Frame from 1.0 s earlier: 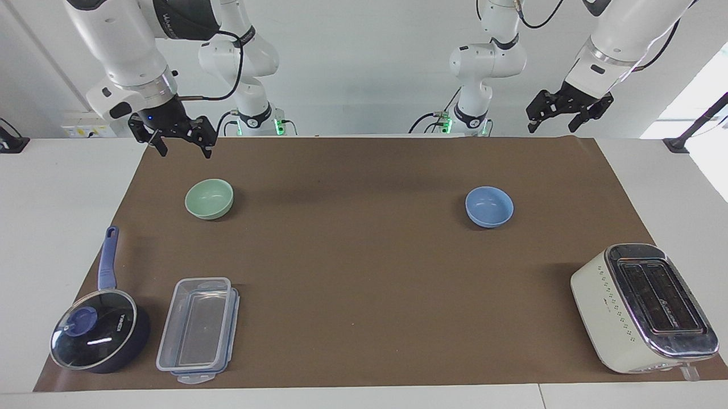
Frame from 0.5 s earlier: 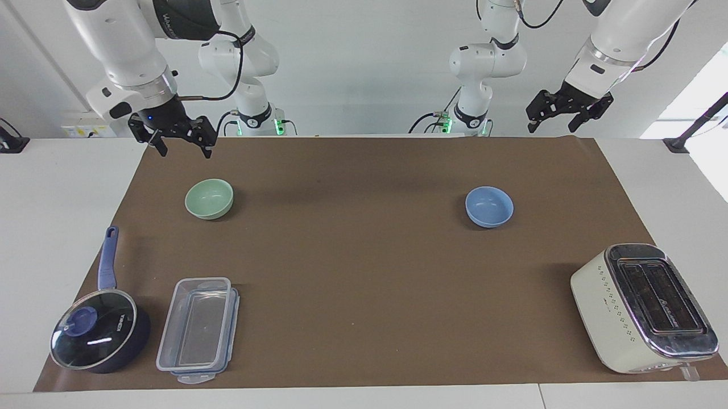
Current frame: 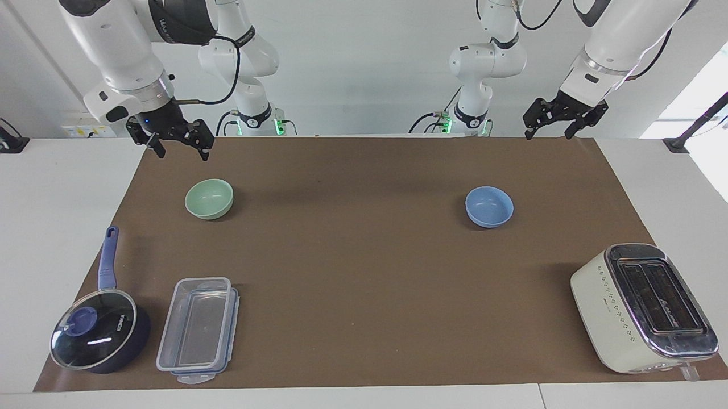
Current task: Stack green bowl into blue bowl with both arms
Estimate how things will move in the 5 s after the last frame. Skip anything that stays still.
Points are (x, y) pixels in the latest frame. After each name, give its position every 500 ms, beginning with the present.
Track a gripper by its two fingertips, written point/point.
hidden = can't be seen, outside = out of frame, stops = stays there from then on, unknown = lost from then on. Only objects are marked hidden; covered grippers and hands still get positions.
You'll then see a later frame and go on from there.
green bowl: (209, 199) (209, 199) (209, 199) (209, 199) (209, 199) (208, 198) (197, 192) (207, 184) (263, 183) (316, 180) (353, 190)
blue bowl: (489, 207) (489, 207) (489, 207) (489, 207) (489, 206) (483, 200) (429, 191) (366, 185) (357, 195) stops
robot's left gripper: (532, 136)/(569, 134) (514, 172)/(548, 172) (497, 196)/(527, 197) (493, 198)/(521, 200) (493, 201)/(513, 202) (505, 204)/(507, 204) (442, 194)/(444, 194) (380, 187)/(381, 187) (376, 196)/(378, 196) (378, 188)/(404, 191) (495, 179)/(527, 181)
robot's right gripper: (164, 155)/(204, 158) (155, 173)/(191, 178) (153, 184)/(185, 189) (169, 198)/(199, 202) (182, 203)/(198, 205) (188, 199)/(190, 199) (172, 194)/(174, 194) (168, 183)/(171, 183) (236, 183)/(238, 183) (292, 178)/(294, 178) (330, 190)/(332, 190)

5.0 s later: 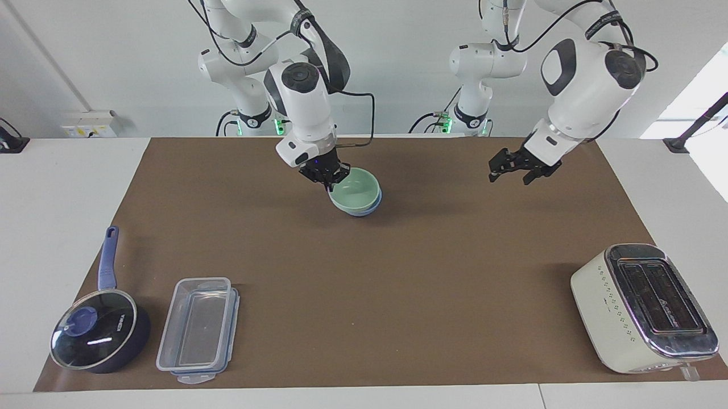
robot's left gripper: (496, 179)/(528, 181) (536, 150)/(574, 150) stops
robot's right gripper: (330, 190)/(332, 190) (335, 189)/(337, 189) (338, 189)/(340, 189) (335, 188)/(337, 188) (336, 188)/(337, 188) (326, 187)/(350, 187) (284, 180)/(315, 181) (220, 178)/(252, 182) (188, 168)/(222, 175) (171, 153)/(209, 159) (164, 155)/(204, 161)

